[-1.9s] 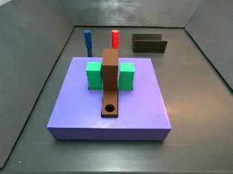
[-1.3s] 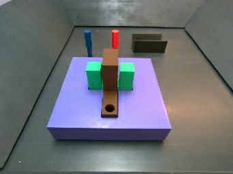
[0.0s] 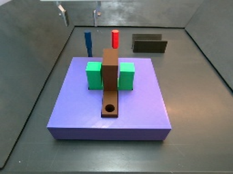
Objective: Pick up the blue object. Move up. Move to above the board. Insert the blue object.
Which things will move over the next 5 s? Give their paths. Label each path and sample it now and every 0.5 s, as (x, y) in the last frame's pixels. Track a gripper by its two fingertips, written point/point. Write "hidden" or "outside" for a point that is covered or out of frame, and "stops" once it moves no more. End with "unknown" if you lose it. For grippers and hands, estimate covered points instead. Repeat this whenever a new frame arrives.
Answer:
blue peg: (88, 43) (88, 43) (88, 43) (88, 43) (87, 43) (86, 42) (84, 41) (83, 40) (83, 40) hidden hidden
gripper: (95, 25)/(68, 25) (97, 28)/(71, 28) (98, 36)/(72, 36) (98, 41)/(73, 41) (97, 41)/(73, 41) (90, 41)/(79, 41) (89, 40)/(78, 40) (88, 38)/(77, 38) (87, 33)/(76, 33) (85, 7)/(72, 7) outside

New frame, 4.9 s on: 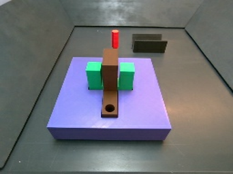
blue peg: hidden hidden hidden (93, 1) (98, 14) (103, 29) (109, 51) (115, 64) (113, 70) (112, 74) (110, 81)
gripper: outside outside outside outside (115, 3)/(83, 2) (120, 28)/(89, 27) (121, 50)/(93, 49) (127, 62)/(101, 62) (125, 68)/(101, 68) (123, 73)/(99, 73) (121, 78)/(98, 79)

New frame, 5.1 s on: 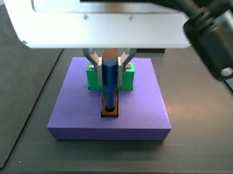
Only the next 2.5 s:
blue peg: (110, 82) (111, 88) (110, 96) (110, 97) (109, 100) (108, 104)
gripper: (121, 80)/(98, 81) (120, 87)/(98, 88) (120, 95)/(100, 95) (120, 96)/(100, 98) (118, 98)/(98, 100) (119, 103)/(99, 105)

